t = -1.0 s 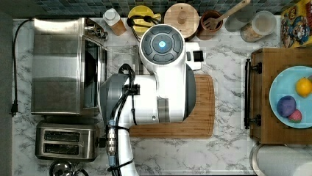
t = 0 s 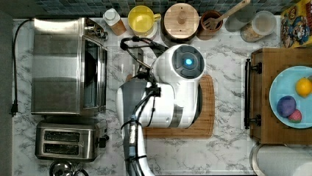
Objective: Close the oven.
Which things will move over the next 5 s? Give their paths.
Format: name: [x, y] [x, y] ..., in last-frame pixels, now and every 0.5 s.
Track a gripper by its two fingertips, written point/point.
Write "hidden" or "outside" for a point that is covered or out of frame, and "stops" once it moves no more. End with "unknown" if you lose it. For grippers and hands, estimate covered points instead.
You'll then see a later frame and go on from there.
glass toaster oven door: [124, 80] [124, 80] [124, 80] [124, 80] [124, 80] [124, 80] [124, 80] [124, 80] [124, 80] [118, 79] [108, 78]
gripper: [156, 80]/[151, 78] [159, 84]/[155, 83] [166, 80]/[162, 80] [161, 74]/[158, 73] [154, 84]/[151, 83] [152, 79]/[150, 79] [147, 82]/[144, 81] [145, 79]/[142, 79] [145, 81]/[142, 81] [142, 81]/[140, 80] [132, 79]/[129, 79]

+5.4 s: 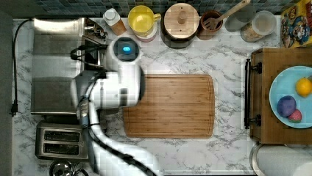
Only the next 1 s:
glass toaster oven door: [100, 77] [95, 77] [92, 76]
gripper: [114, 76]/[110, 75] [88, 77]/[84, 77] [86, 85]/[82, 85]

